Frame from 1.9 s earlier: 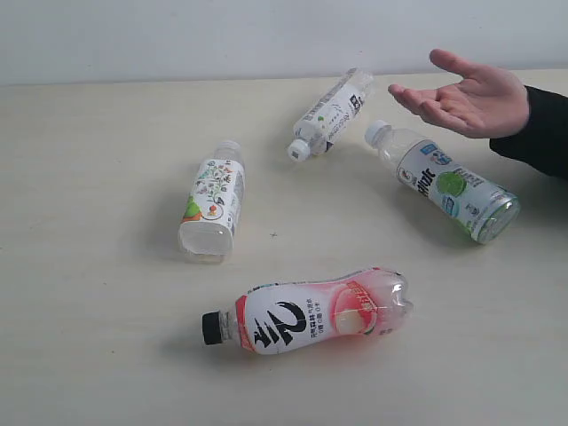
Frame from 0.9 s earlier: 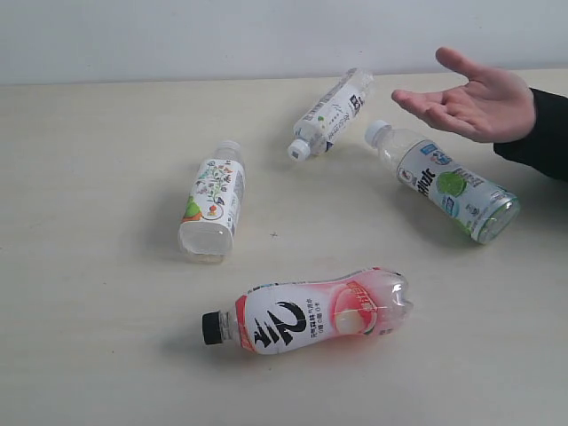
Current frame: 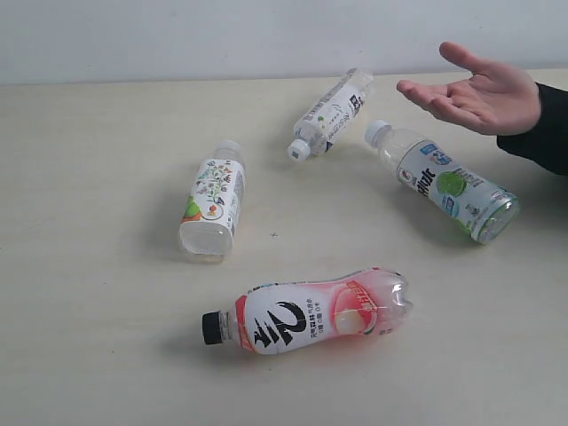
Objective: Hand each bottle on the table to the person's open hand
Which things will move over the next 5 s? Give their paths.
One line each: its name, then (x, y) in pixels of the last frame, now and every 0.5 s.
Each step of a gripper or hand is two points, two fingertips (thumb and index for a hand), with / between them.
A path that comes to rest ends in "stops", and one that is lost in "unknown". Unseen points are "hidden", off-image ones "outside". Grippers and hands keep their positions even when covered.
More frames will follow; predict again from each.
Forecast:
pink peach bottle with black cap: (309, 311) (309, 311) (309, 311) (309, 311) (309, 311) (309, 311) (307, 308) (308, 308) (303, 232) (412, 135) (483, 106)
robot's left gripper: outside outside outside (217, 192)/(216, 252) (312, 260)/(315, 344) (310, 281)/(312, 361) (307, 294)/(310, 373) (304, 304)/(305, 382) (298, 254)/(287, 317) (367, 46)/(365, 120) (511, 116)/(441, 146)

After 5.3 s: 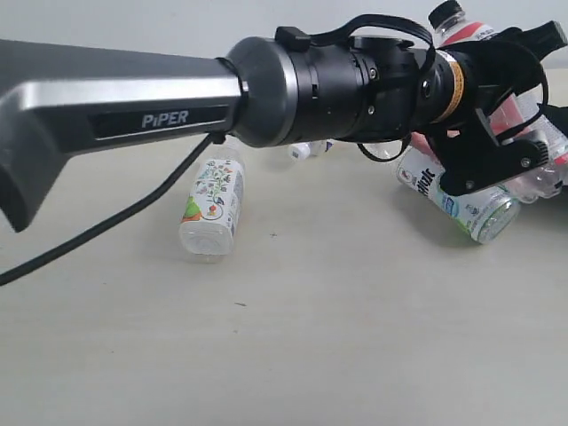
pink peach bottle with black cap: (506, 110) (479, 125) (466, 127) (469, 127) (476, 121) (495, 87) (515, 48) hidden hidden hidden hidden
person's hand: (438, 57)/(398, 87) (438, 62)/(397, 97) (437, 59)/(395, 100) (438, 55)/(393, 101) (451, 47)/(392, 98) (489, 22)/(410, 63) (524, 0)/(440, 18) outside outside outside outside
robot's left gripper: (565, 75)/(496, 108) (514, 106)/(459, 137) (500, 106)/(447, 137) (507, 105)/(438, 145) (514, 61)/(442, 111) outside/(430, 28) outside (215, 116)/(216, 117) (232, 155)/(233, 155) (182, 195)/(182, 196) (99, 353)/(99, 355)

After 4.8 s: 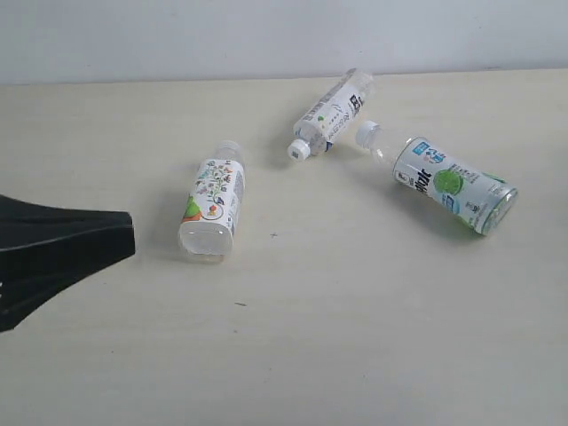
person's hand: outside outside (449, 31)/(380, 85) (441, 50)/(378, 102) (446, 46)/(384, 106) (444, 55)/(387, 114) (443, 65)/(389, 122) (439, 69)/(384, 133) (433, 63)/(378, 120) (430, 66)/(377, 122) (428, 74)/(376, 128)
robot's left gripper: (135, 260)/(135, 261) (48, 41)/(49, 42) outside (38, 30)/(39, 30) (24, 75)/(25, 75) outside (101, 20)/(105, 21) (105, 79)/(167, 93) (141, 161)/(204, 165) (197, 190)/(257, 197) (191, 206)/(249, 215)

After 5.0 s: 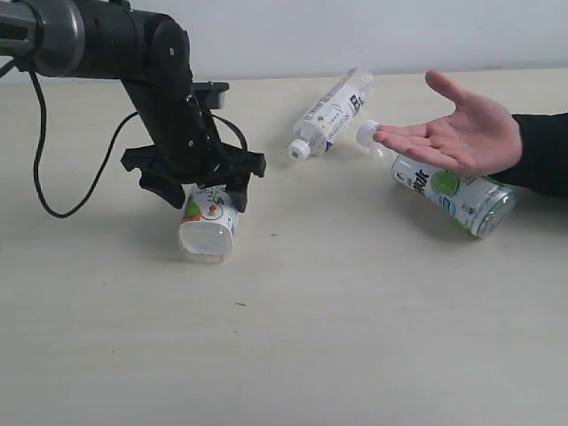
clear bottle with floral label: (214, 201) (229, 161) (293, 111) (367, 109) (407, 127) (446, 145) (446, 145) (447, 146) (449, 146) hidden hidden
person's hand: (428, 74)/(376, 128) (425, 78)/(374, 131) (425, 81)/(372, 131) (430, 83)/(374, 135) (434, 86)/(378, 141) (439, 89)/(382, 146) (442, 89)/(385, 146) (446, 90)/(387, 145) (448, 89)/(387, 144) outside outside
robot's left gripper: (191, 206)/(249, 215) (206, 174)/(249, 186) (281, 117)/(315, 140) (374, 76)/(357, 132) (468, 64)/(420, 112) (481, 116)/(429, 151) (482, 115)/(430, 151) (491, 108)/(427, 152) (492, 95)/(425, 139) (487, 37)/(416, 93) (384, 13)/(383, 19)

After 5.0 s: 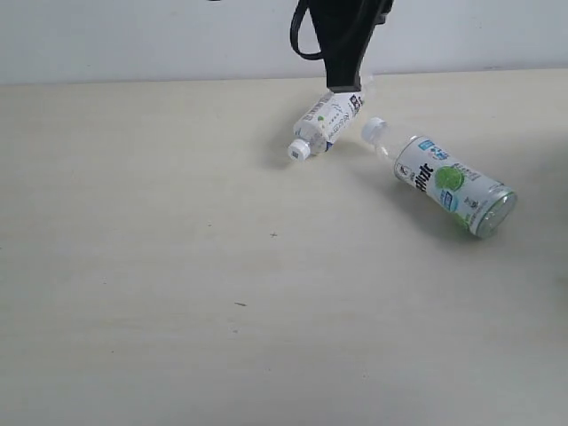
person's hand: outside outside outside (524, 0)/(437, 0) (415, 44)/(347, 101) (407, 61)/(341, 116) (412, 61)/(347, 110) (416, 65)/(352, 109) (405, 77)/(347, 120) (400, 85)/(344, 125) (401, 87)/(347, 127)
robot's left gripper: (384, 13)/(383, 19) (250, 56)/(251, 57) (234, 75)/(235, 75) (127, 142)/(128, 143) outside outside outside outside (247, 71)/(247, 72) (281, 85)/(306, 94) (308, 99)/(354, 121)

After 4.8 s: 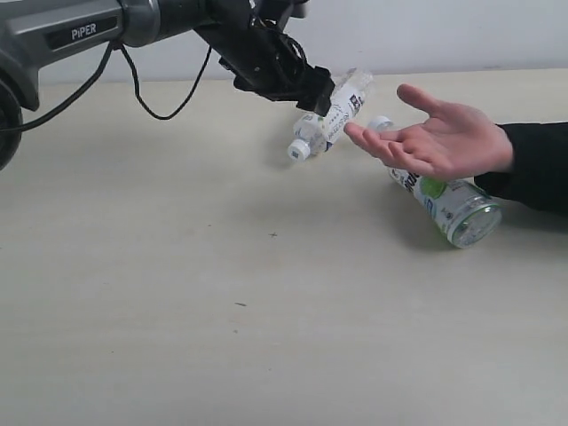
slim bottle with white label: (332, 114) (332, 114) (332, 114) (332, 114) (332, 114) (325, 110) (323, 106) (314, 83) (296, 70) (258, 67) (315, 28)
robot's left gripper: (292, 104)/(339, 123) (310, 101)/(355, 127) (304, 115)/(345, 145) (303, 128)/(343, 159) (303, 134)/(341, 165) (302, 133)/(330, 157) (299, 127)/(327, 152) (286, 104)/(316, 128) (268, 92)/(300, 117) (241, 109)/(281, 126) (287, 49)/(324, 89)

